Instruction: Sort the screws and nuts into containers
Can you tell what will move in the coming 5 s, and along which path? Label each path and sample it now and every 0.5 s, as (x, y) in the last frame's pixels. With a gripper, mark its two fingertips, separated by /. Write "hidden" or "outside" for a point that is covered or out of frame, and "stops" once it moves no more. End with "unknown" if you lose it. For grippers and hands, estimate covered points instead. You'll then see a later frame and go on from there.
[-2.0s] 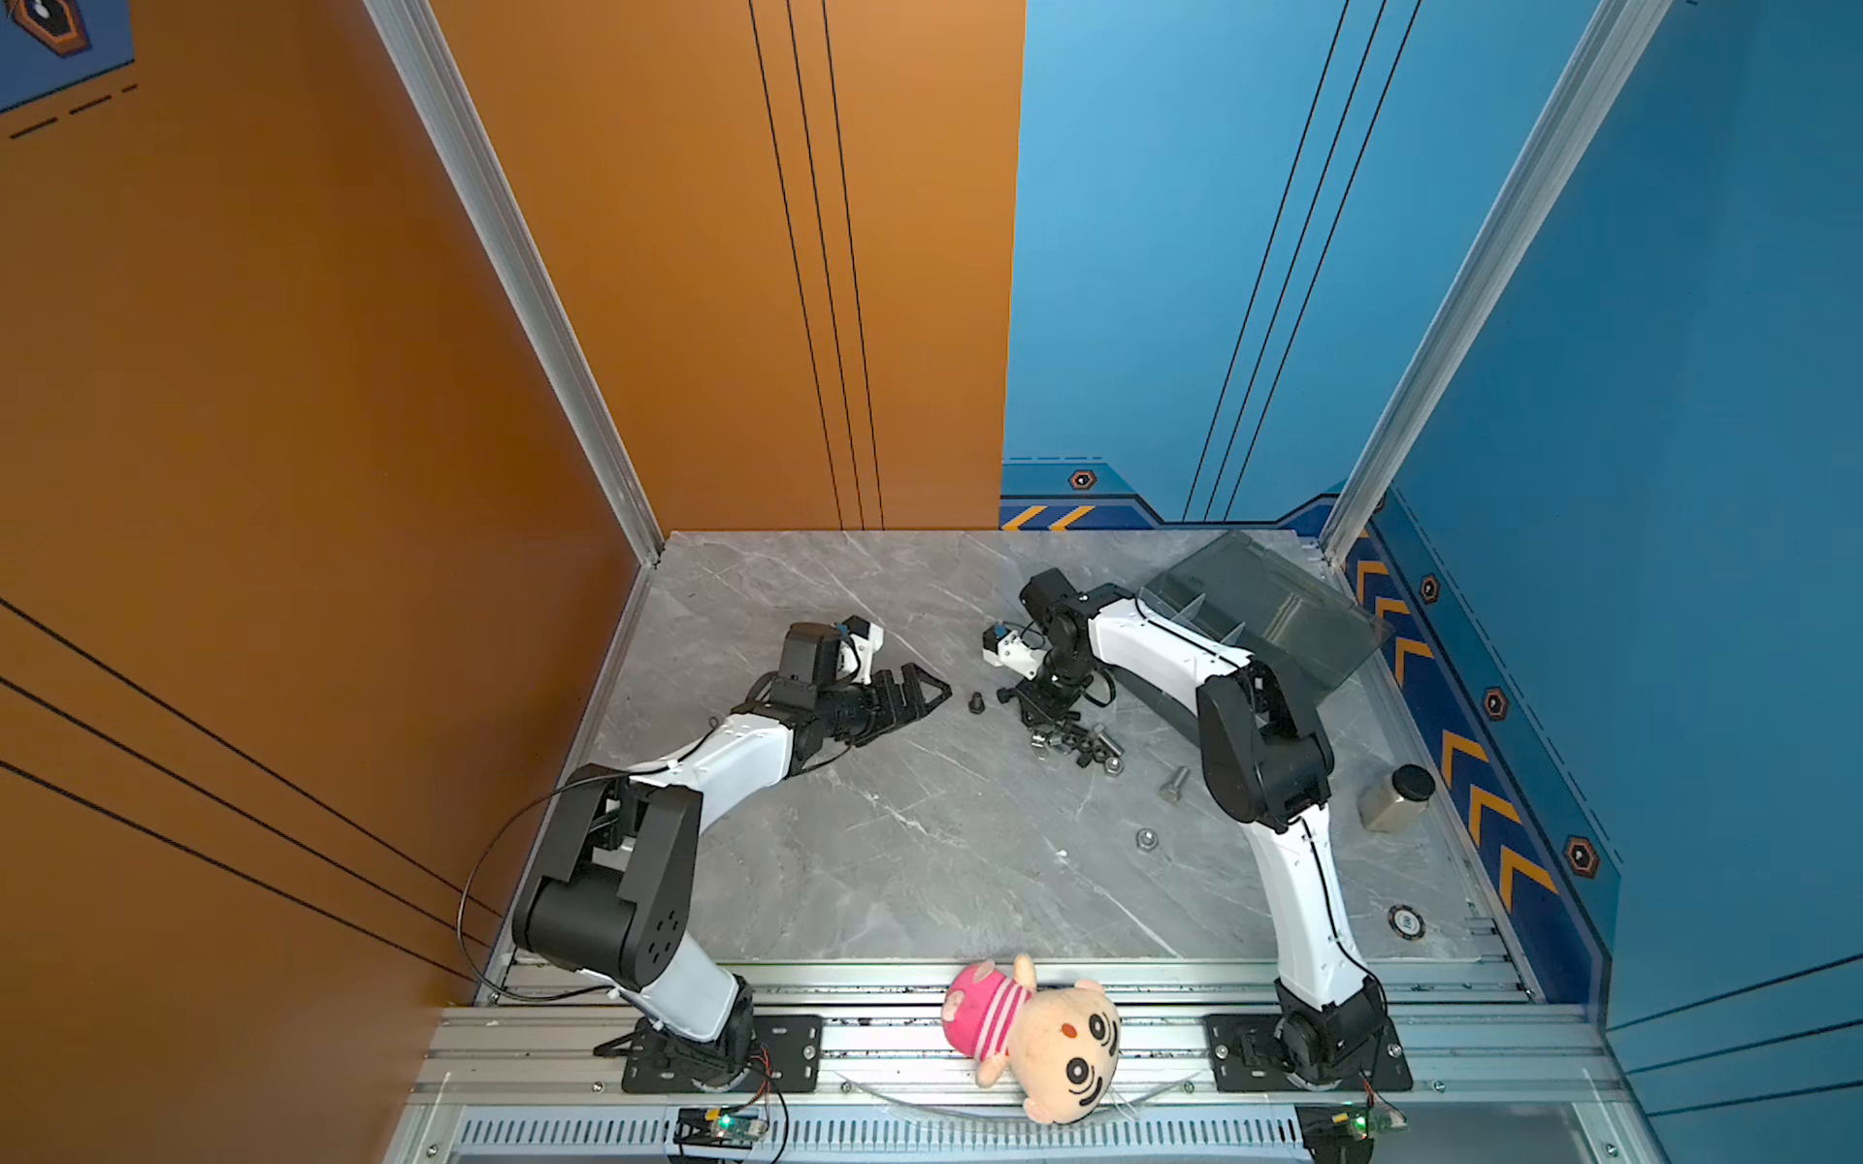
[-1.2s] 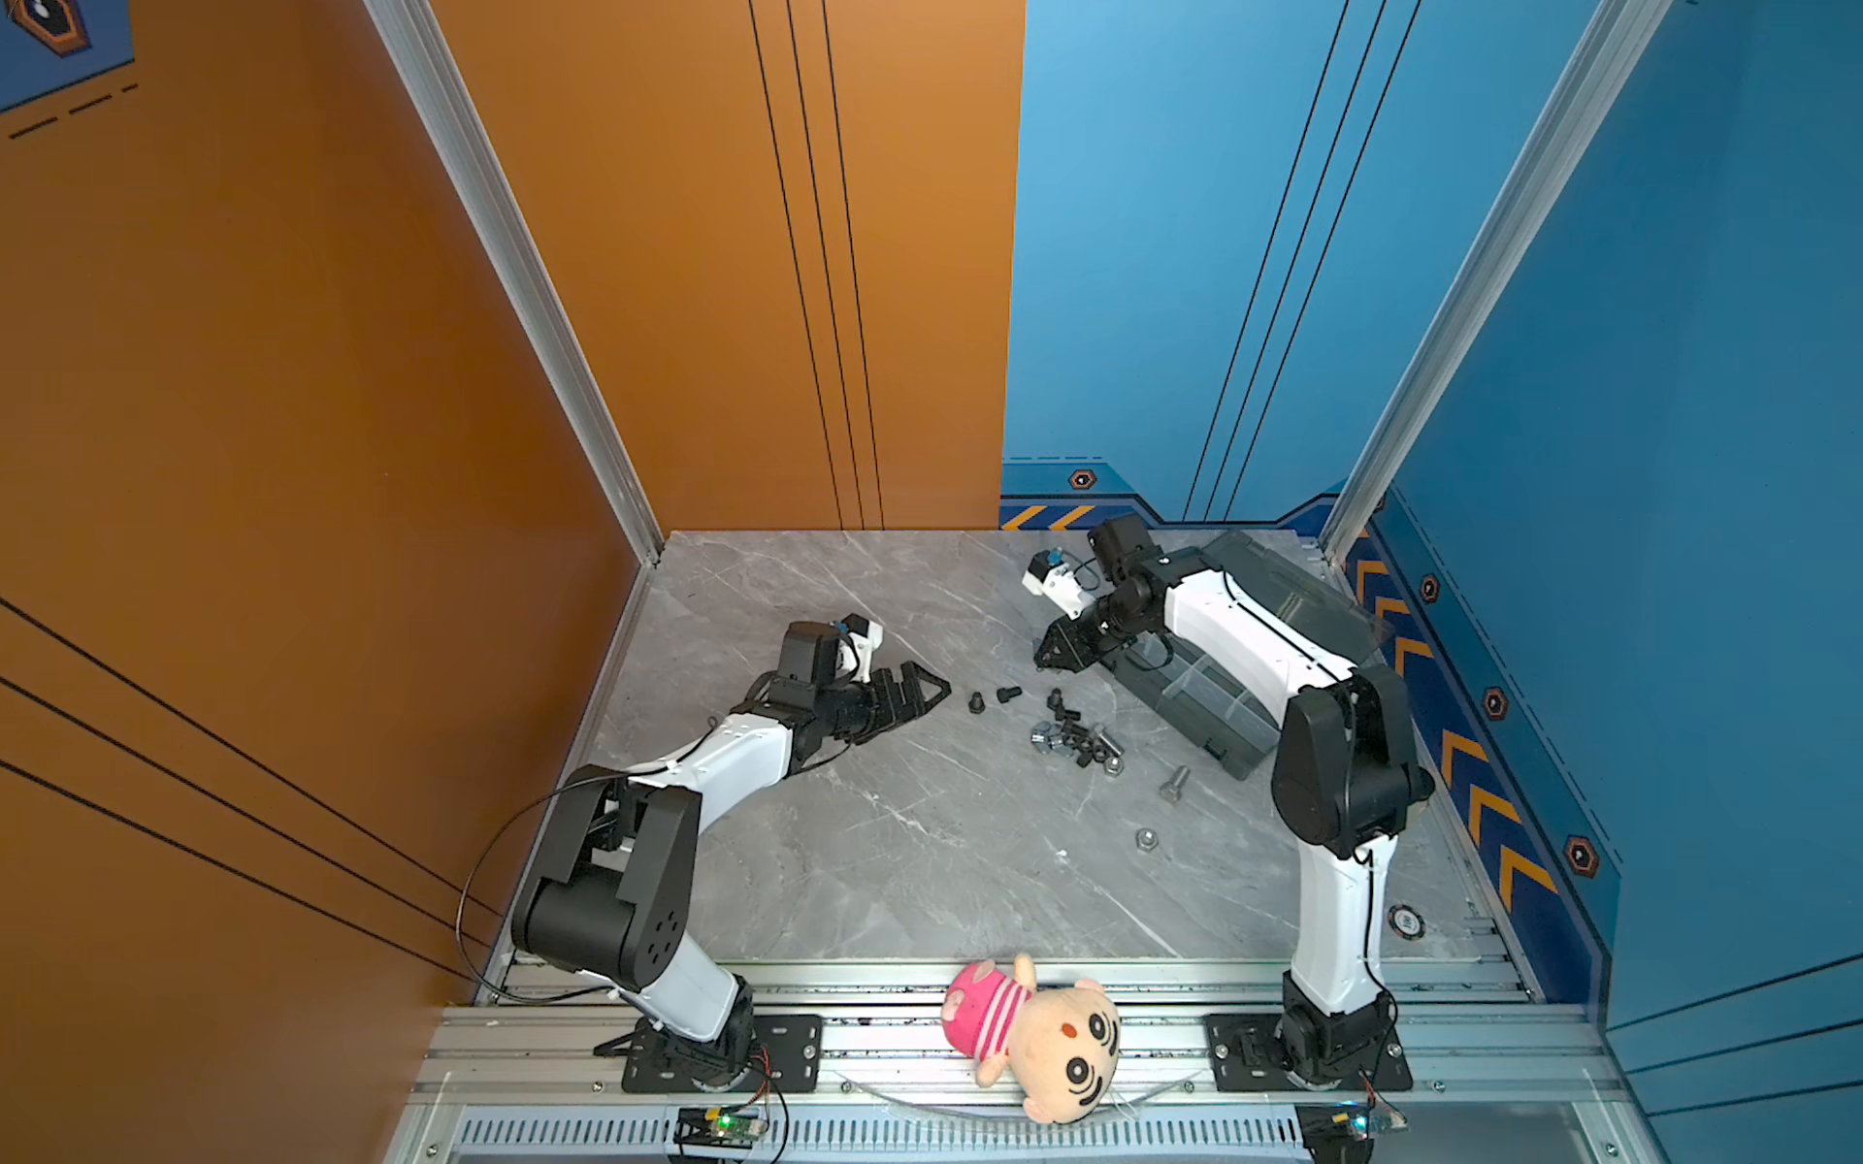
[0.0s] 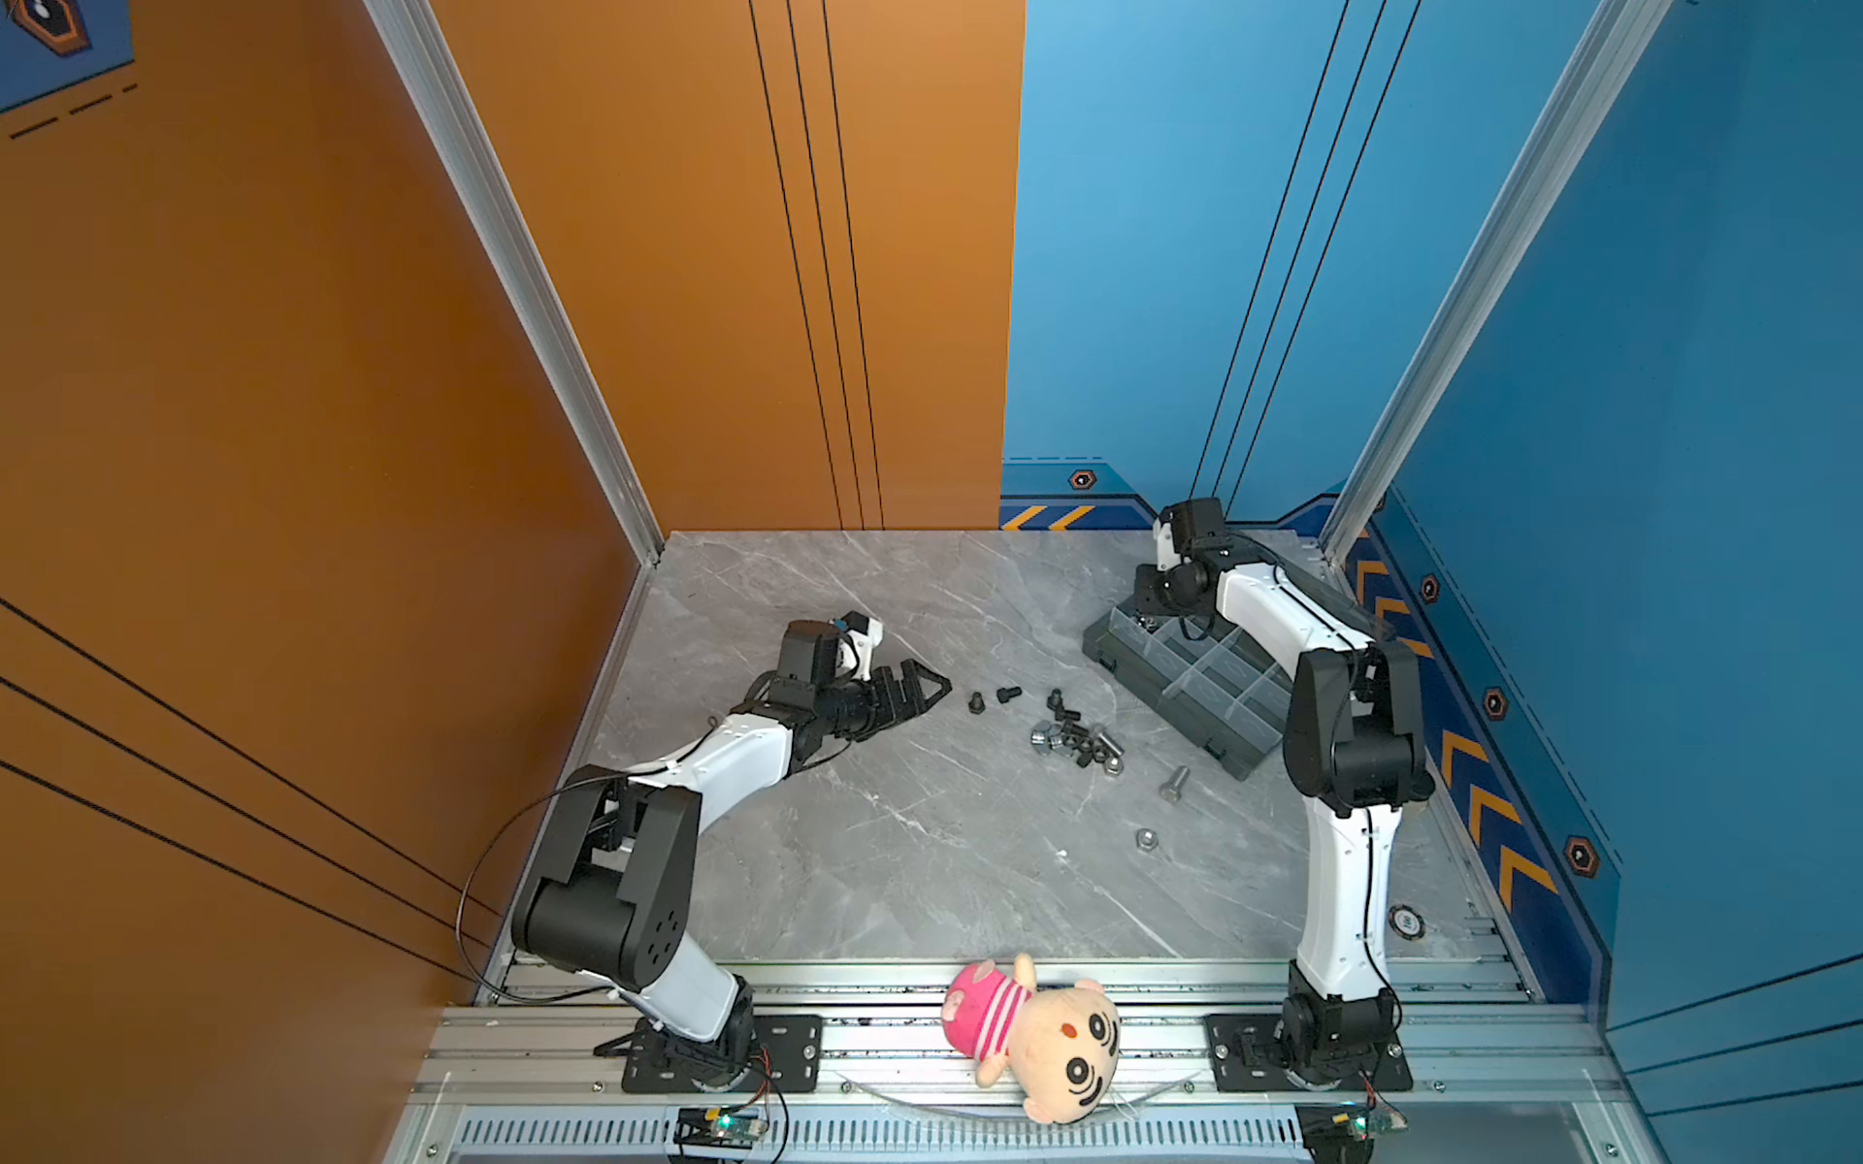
robot's right gripper: (1143, 596)/(1152, 597) (1145, 596)/(1153, 597) (1145, 615)/(1155, 615) (1138, 612)/(1163, 614) (1131, 588)/(1164, 591) (1078, 698)/(1111, 704) (1017, 723)/(1048, 731) (1010, 718)/(1040, 727) (1008, 726)/(1039, 734) (1015, 735)/(1039, 740) (1022, 741)/(1035, 743)

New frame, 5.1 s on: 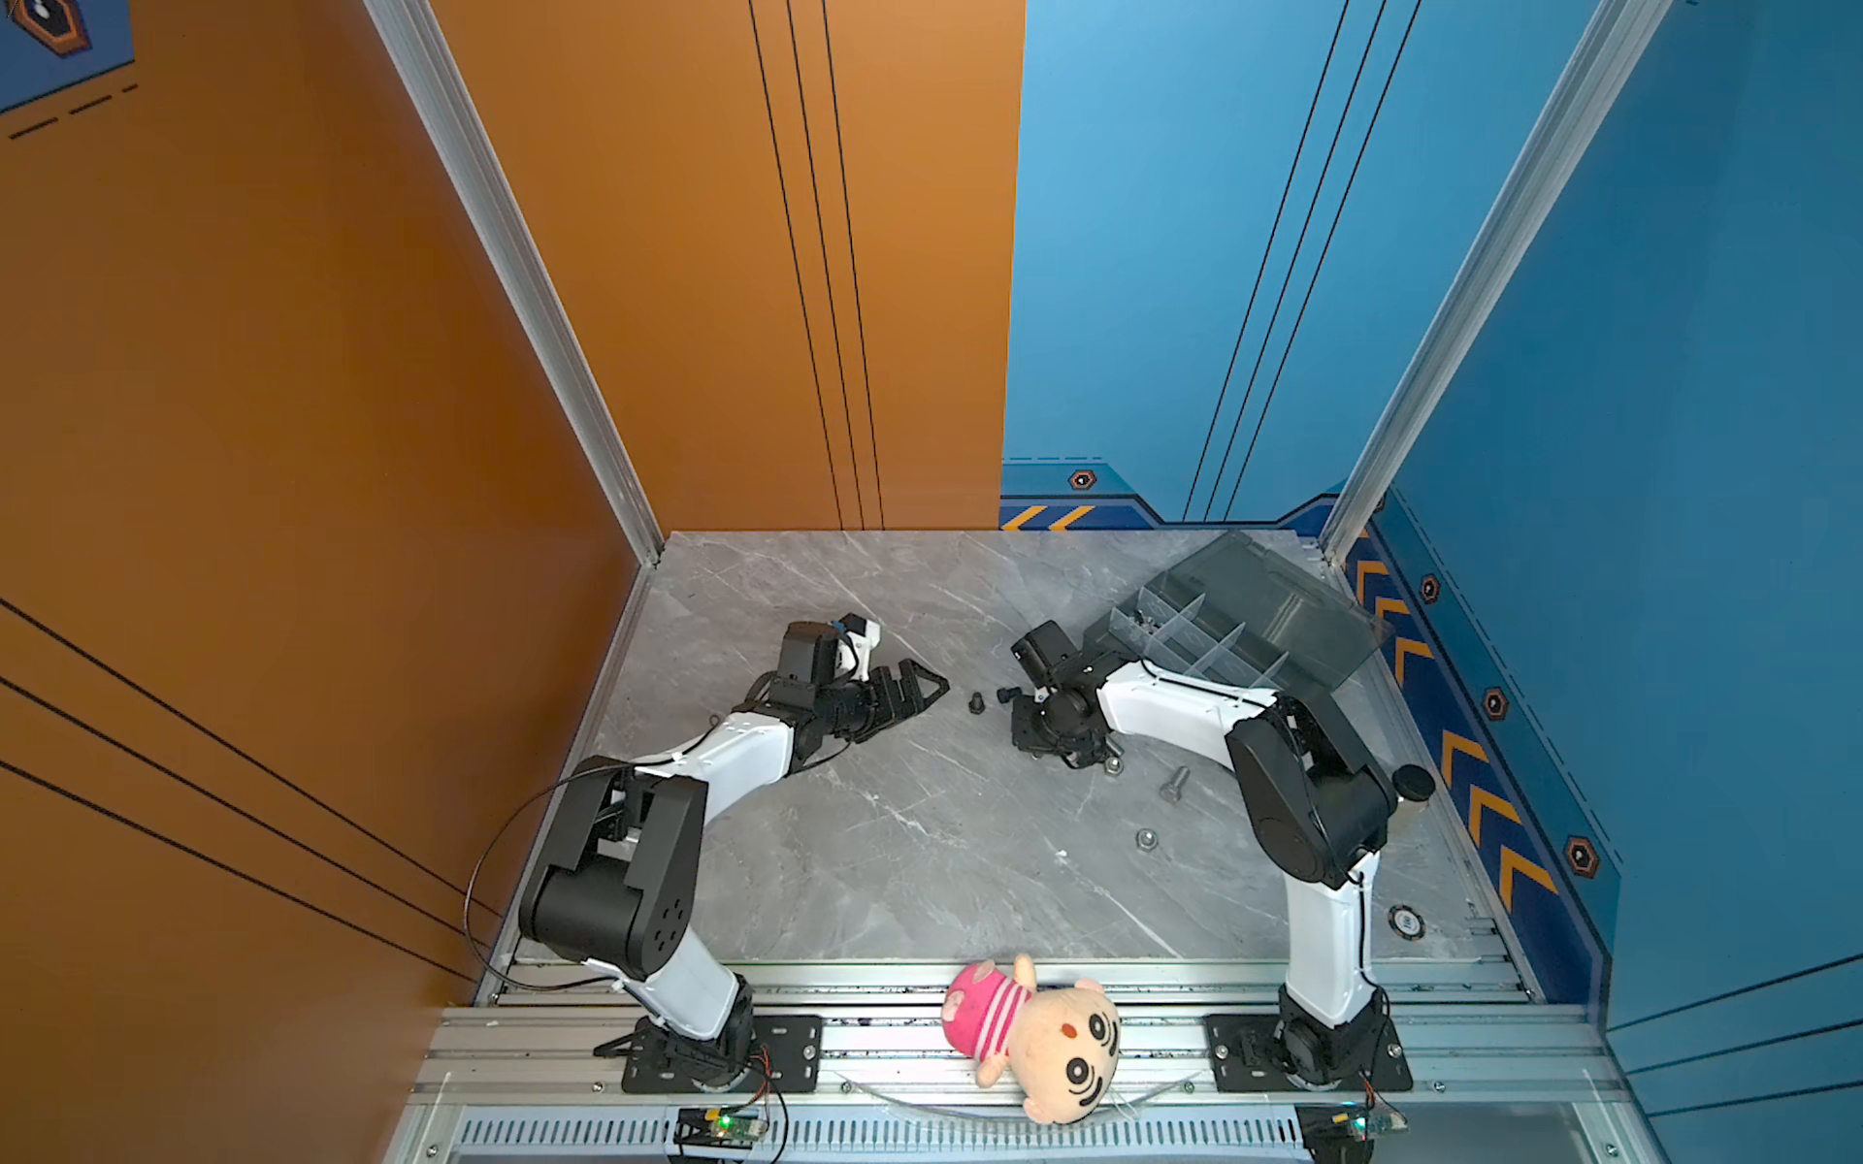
robot's right gripper: (1023, 741)/(1035, 743) (1021, 740)/(1030, 741) (1037, 674)/(1045, 675) (1152, 580)/(1161, 583) (1150, 589)/(1158, 592) (1151, 597)/(1159, 599) (1145, 598)/(1163, 603) (1122, 631)/(1148, 636) (1064, 714)/(1092, 717) (1039, 740)/(1067, 743) (1039, 735)/(1066, 737)

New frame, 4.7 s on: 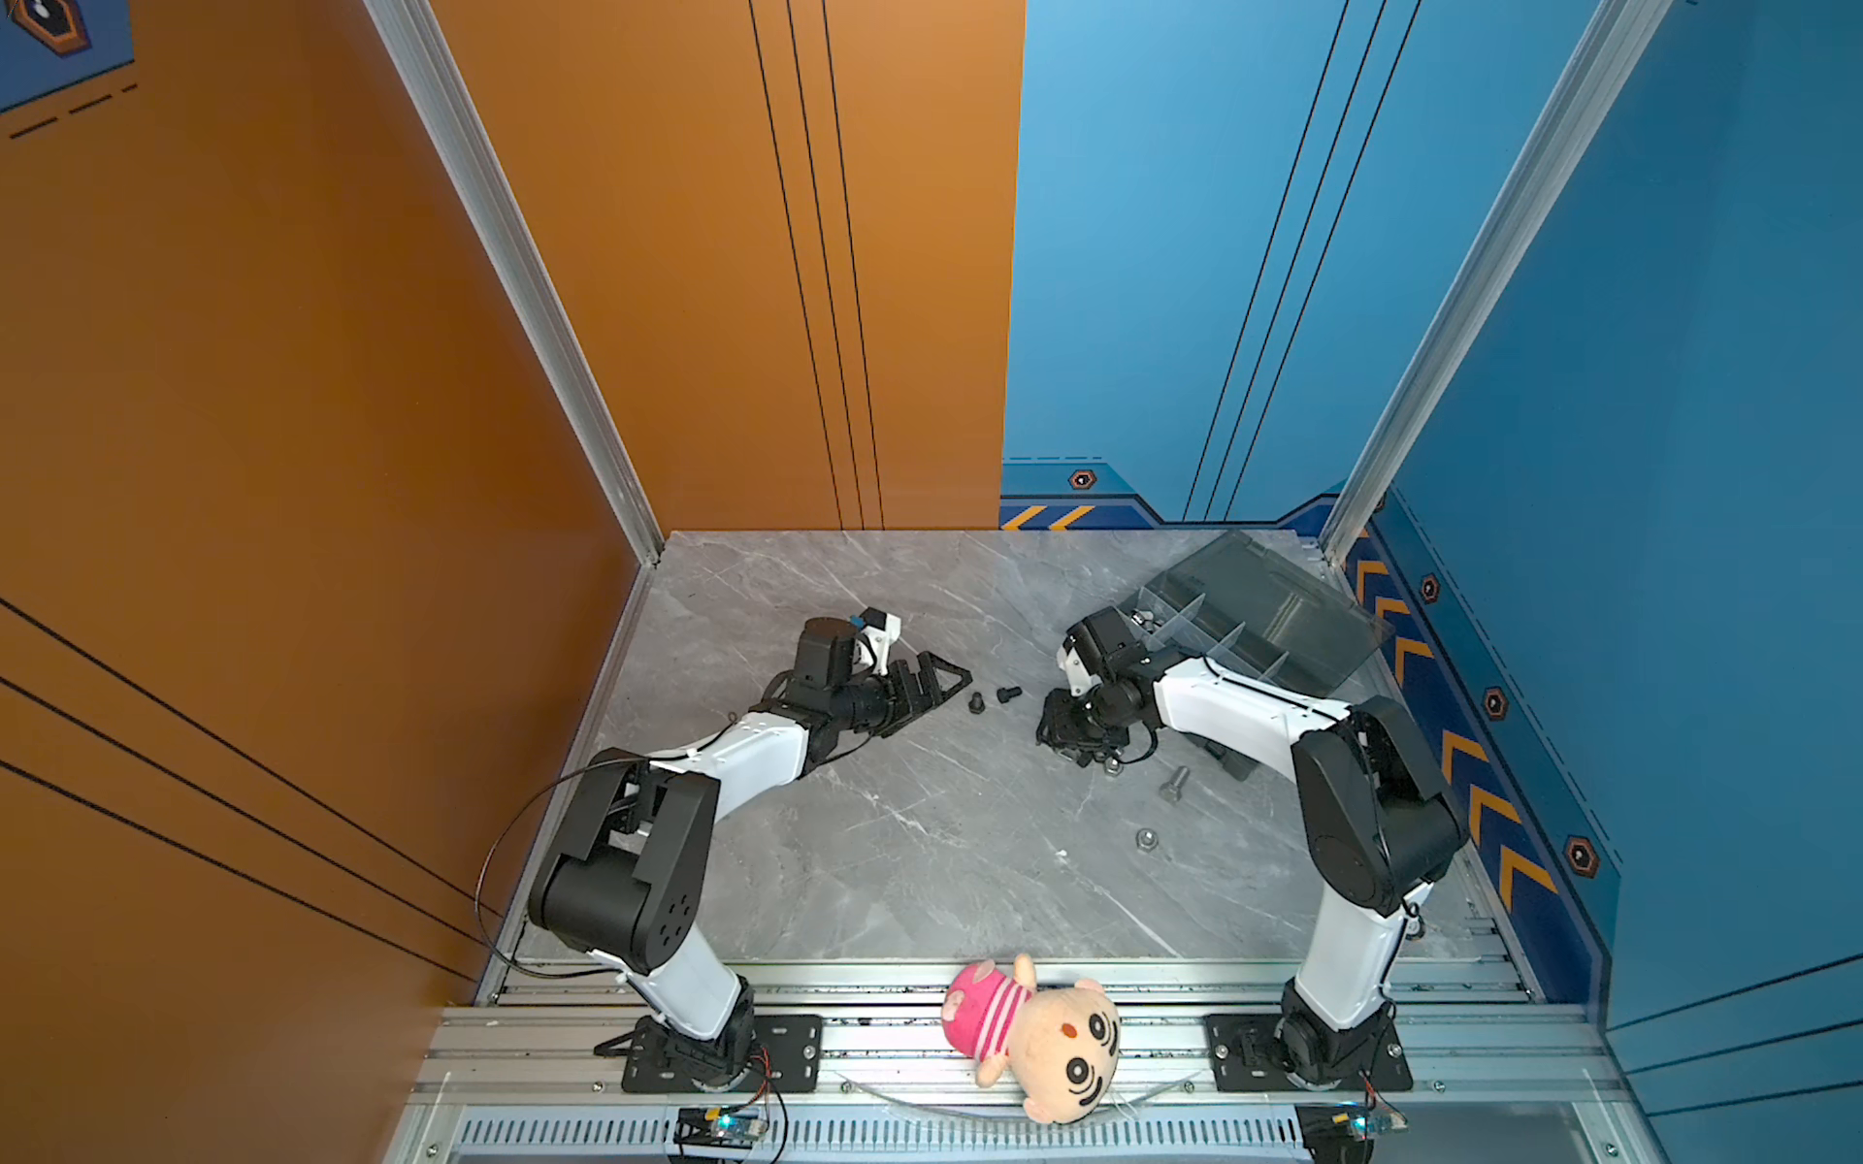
robot's right gripper: (1039, 737)/(1066, 740) (1040, 741)/(1067, 742) (1032, 750)/(1059, 750) (1033, 752)/(1059, 752) (1039, 749)/(1055, 749) (1041, 744)/(1050, 744) (1066, 685)/(1074, 685) (1146, 583)/(1153, 586) (1137, 579)/(1145, 582) (1145, 598)/(1152, 601) (1142, 605)/(1154, 609)

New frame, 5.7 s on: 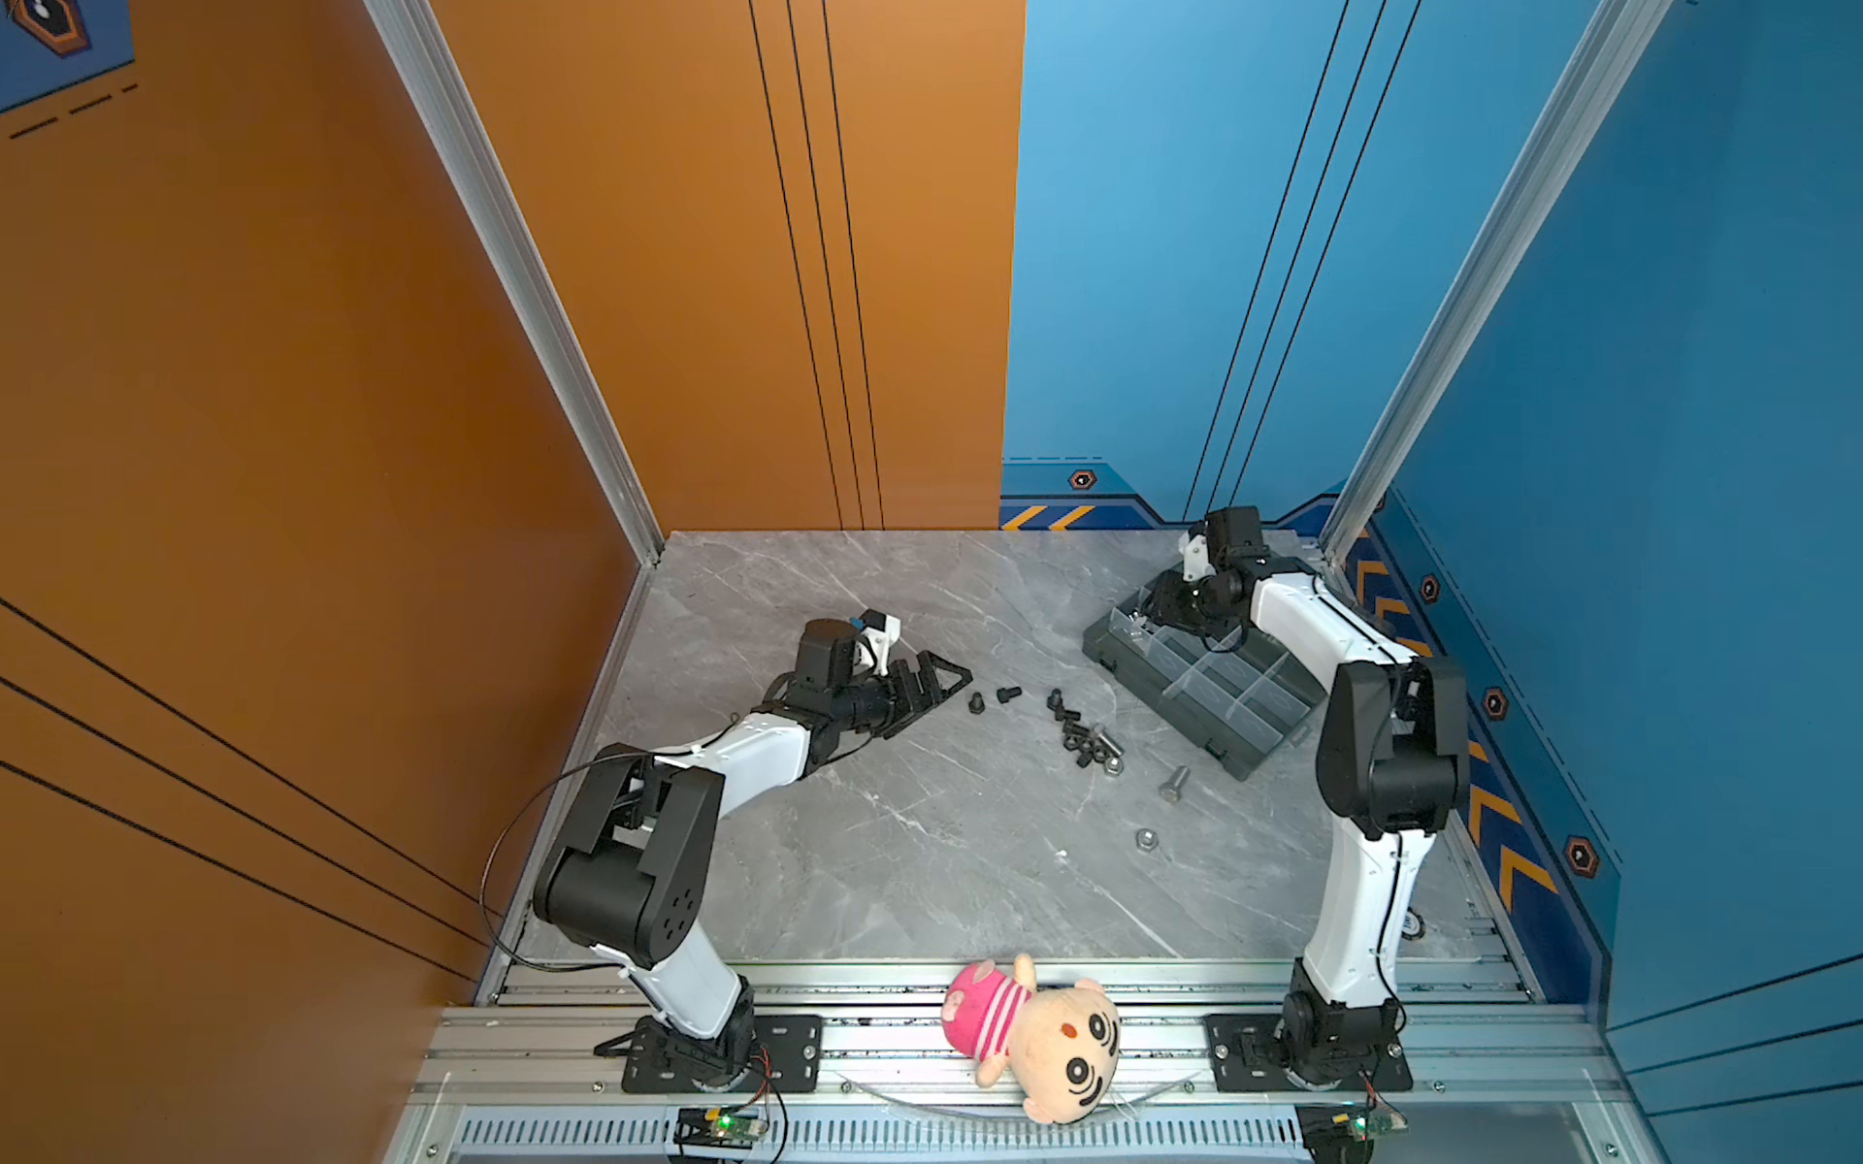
robot's right gripper: (1144, 608)/(1167, 616) (1152, 662)/(1181, 672) (1139, 776)/(1176, 787) (1128, 822)/(1167, 835) (1130, 838)/(1166, 850) (1135, 841)/(1158, 848) (1135, 837)/(1151, 842) (1132, 834)/(1148, 837) (1154, 665)/(1169, 669) (1178, 610)/(1191, 616) (1172, 621)/(1184, 627)

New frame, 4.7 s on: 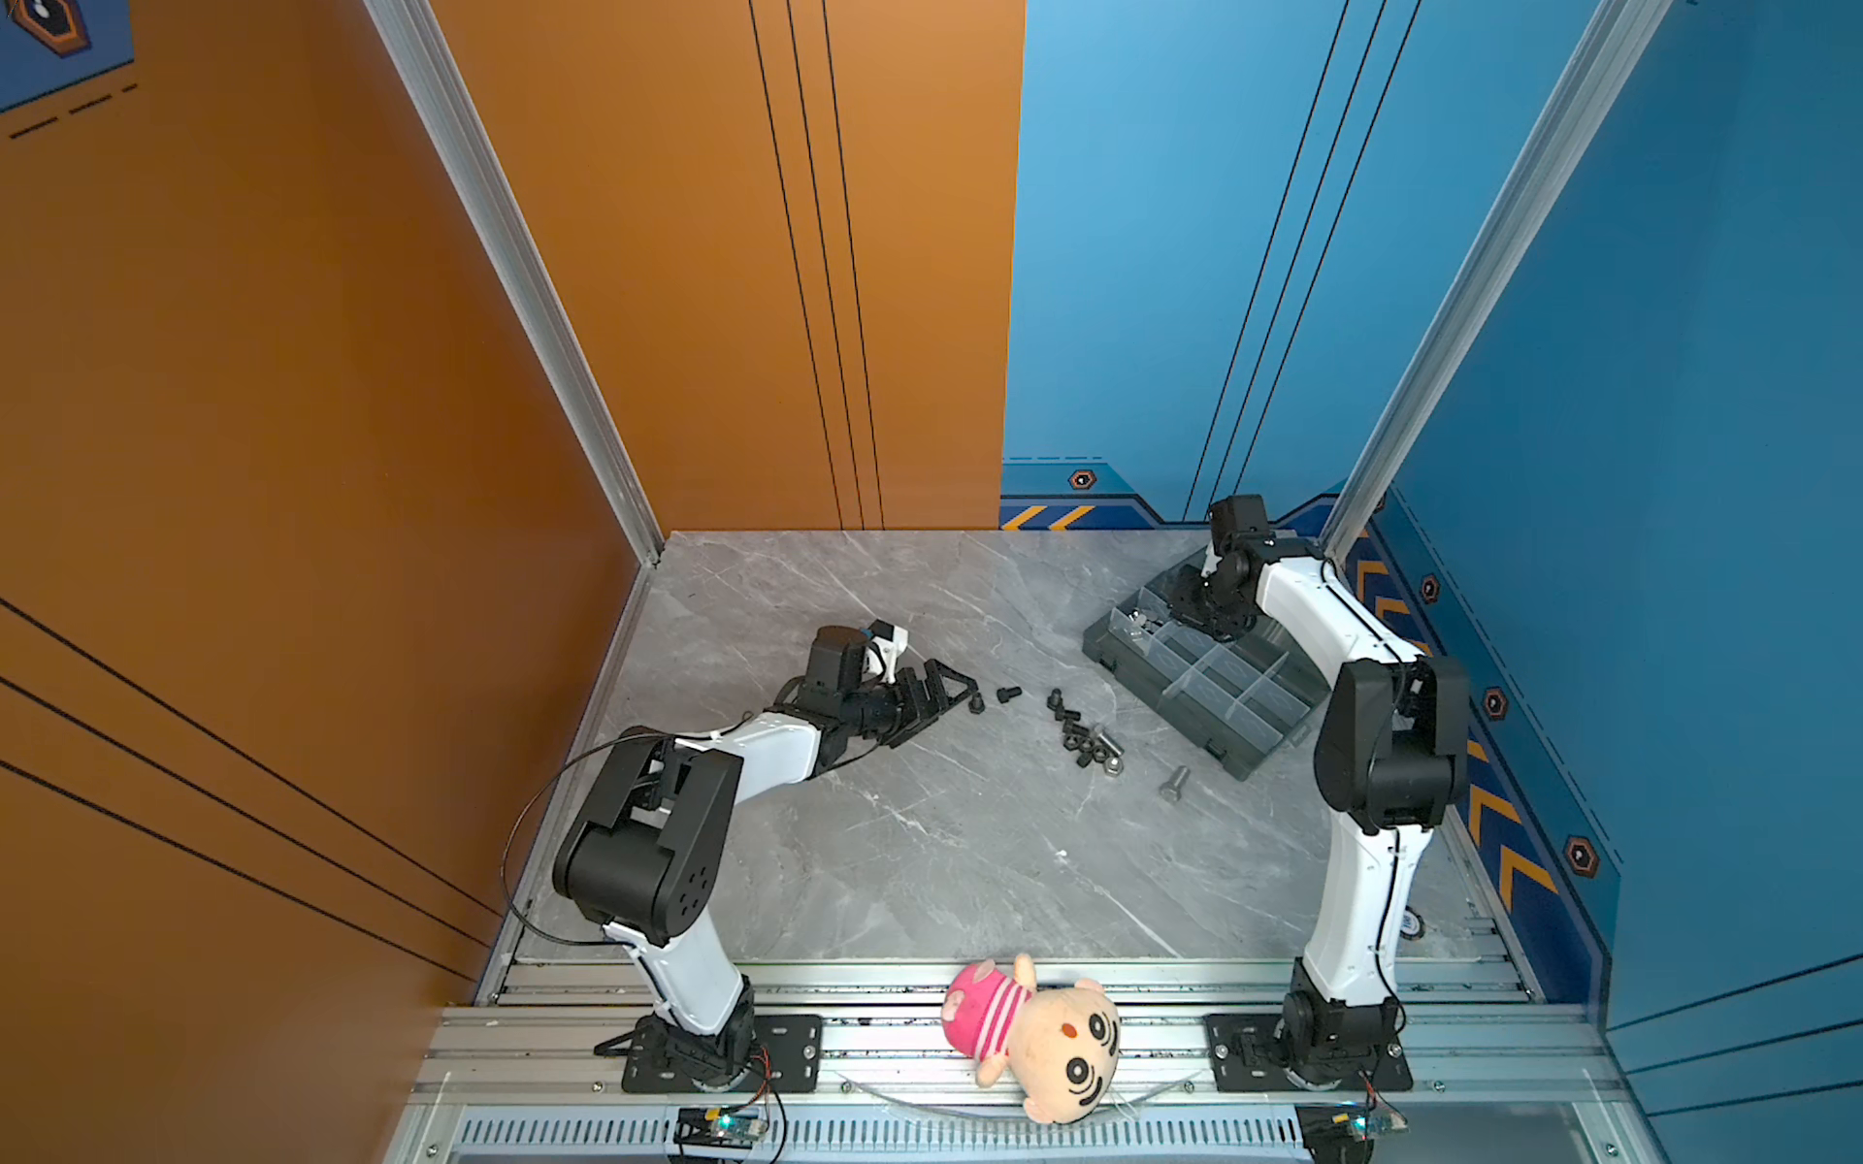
robot's right gripper: (1174, 614)/(1187, 620) (1175, 623)/(1188, 628) (1177, 626)/(1196, 635) (1173, 624)/(1199, 636) (1118, 721)/(1147, 729) (1099, 747)/(1128, 754) (1095, 756)/(1126, 760) stops

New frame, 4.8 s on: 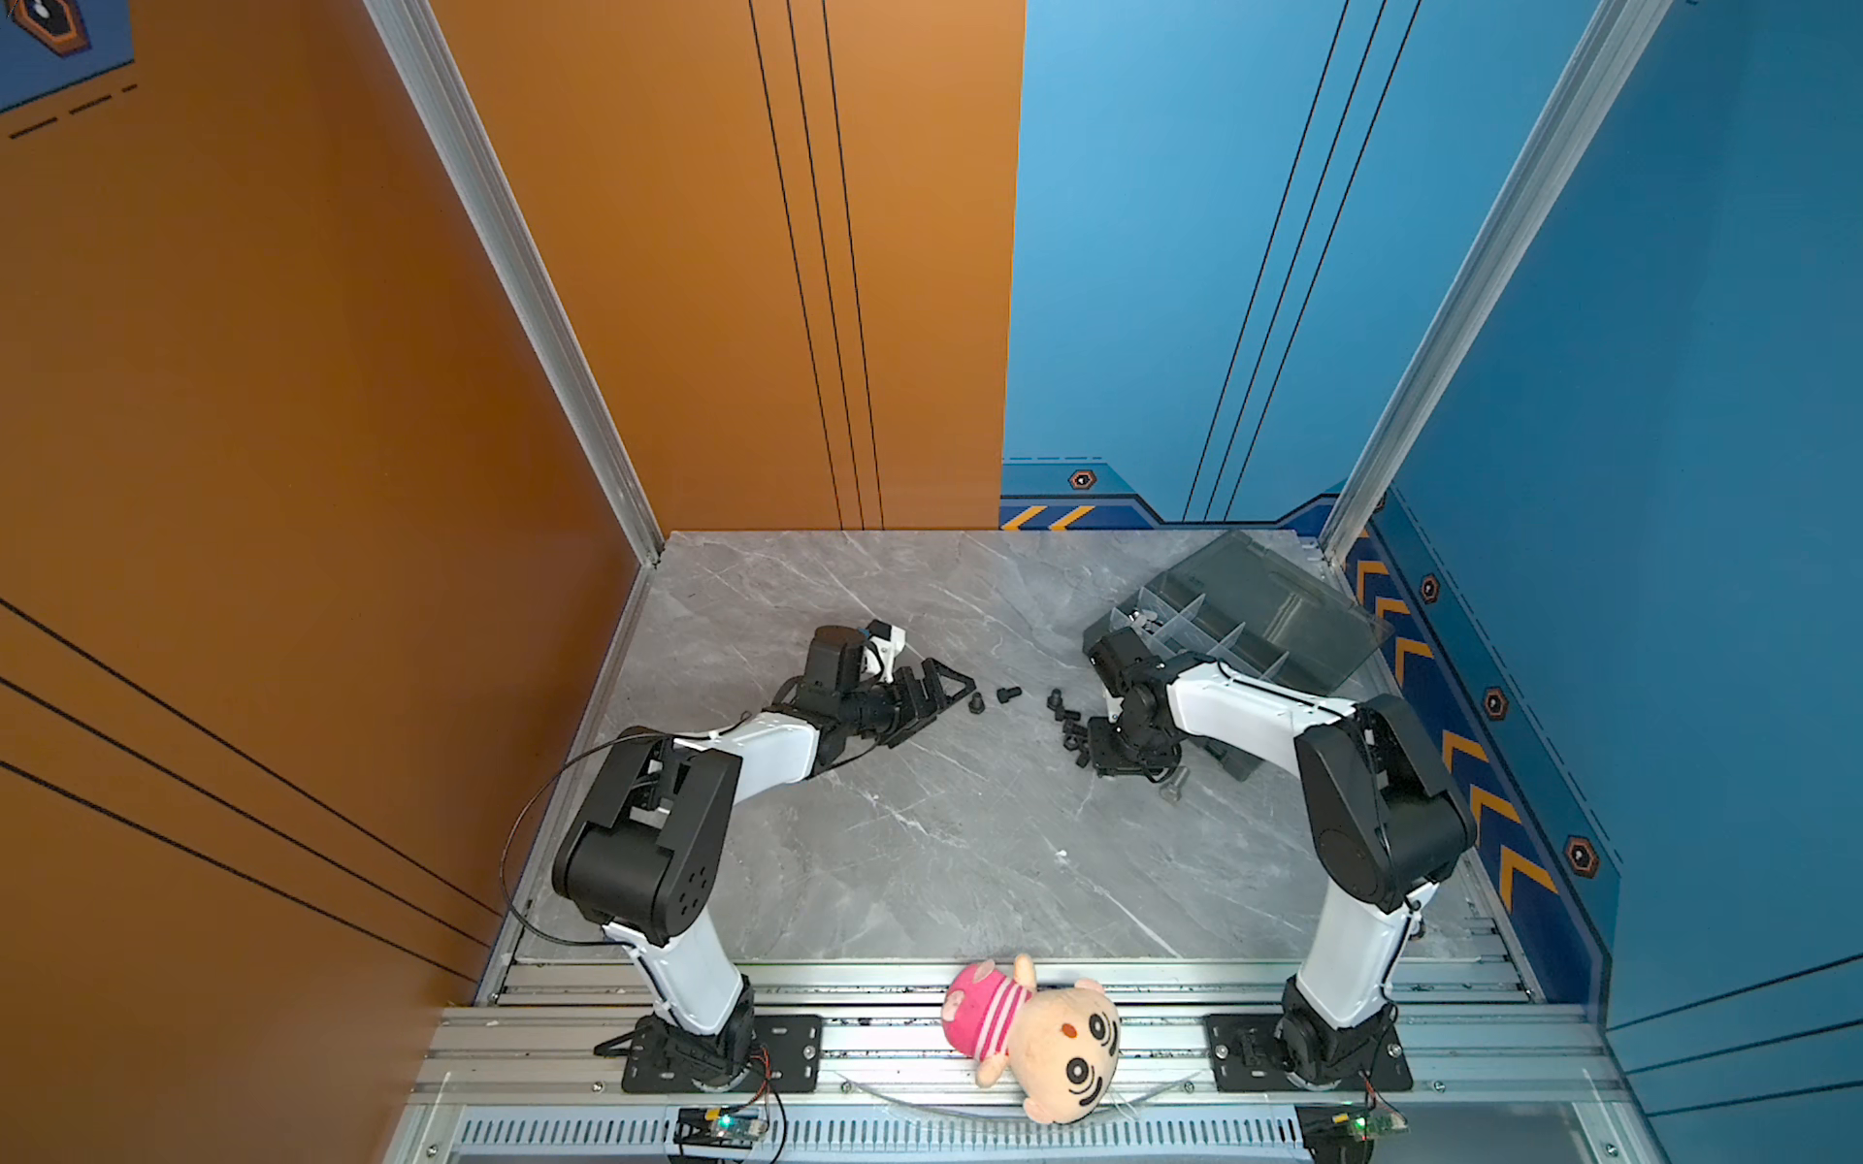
robot's right gripper: (1100, 770)/(1124, 770) (1111, 768)/(1117, 768) (1137, 724)/(1146, 726) (1197, 616)/(1206, 621) (1182, 631)/(1190, 636) (1176, 631)/(1198, 641) (1147, 634)/(1173, 644) (1086, 732)/(1114, 742) (1075, 747)/(1103, 757) stops

